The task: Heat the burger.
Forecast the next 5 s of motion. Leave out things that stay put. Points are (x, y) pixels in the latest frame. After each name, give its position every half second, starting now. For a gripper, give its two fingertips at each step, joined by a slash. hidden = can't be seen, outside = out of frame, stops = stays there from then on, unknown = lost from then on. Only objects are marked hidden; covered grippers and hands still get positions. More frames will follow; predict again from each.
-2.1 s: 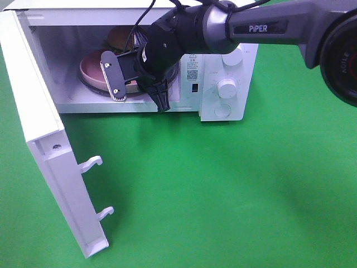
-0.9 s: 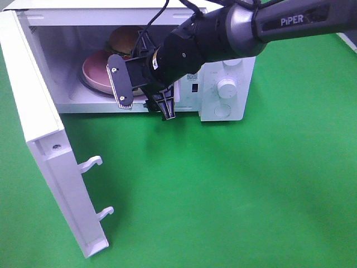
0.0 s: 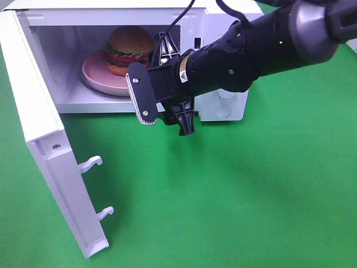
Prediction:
right gripper: (158, 114)/(152, 58) (173, 126)/(170, 61) (189, 133)/(198, 75) (219, 145)/(237, 101) (266, 156)/(289, 129) (290, 157)/(318, 134) outside outside outside outside outside

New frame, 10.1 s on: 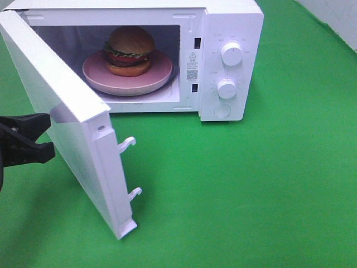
white microwave door: (68, 118) (95, 100) (109, 81) (112, 72) (112, 70) stops
left gripper: (50, 121)/(42, 117) (86, 103)/(79, 99) (117, 81)/(110, 77) (142, 70)/(134, 66) (165, 66)/(157, 63) (185, 62)/(177, 60) (189, 64)/(181, 61) (189, 79)/(181, 75) (189, 108)/(156, 98) (157, 156)/(95, 136) (104, 172)/(54, 155)

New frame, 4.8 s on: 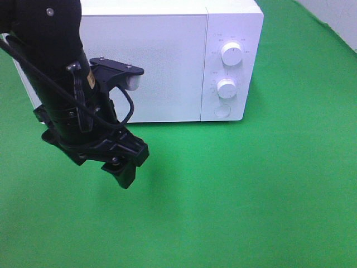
left gripper: (126, 186)/(78, 164) (89, 162)/(37, 149) outside outside outside outside outside outside outside outside outside

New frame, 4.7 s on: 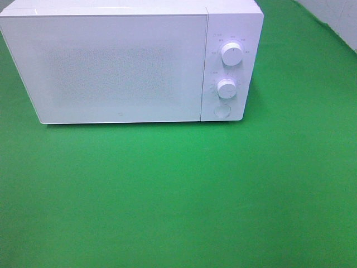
right gripper: outside outside outside outside (340, 87)/(354, 81) (317, 94)/(343, 83) (301, 99)/(328, 97) (278, 104)/(298, 105) (241, 105)/(262, 109) (219, 101)/(247, 105) (213, 95)/(250, 97)

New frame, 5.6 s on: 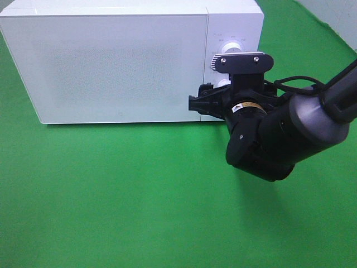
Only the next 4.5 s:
right gripper: (205, 87)/(254, 87) (203, 87)/(254, 85) (205, 87)/(249, 86) (210, 89)/(243, 88) (214, 89)/(239, 88) (217, 88)/(236, 90) (219, 83)/(234, 94) (223, 80)/(230, 97) (226, 80)/(227, 97) (228, 80)/(225, 98)

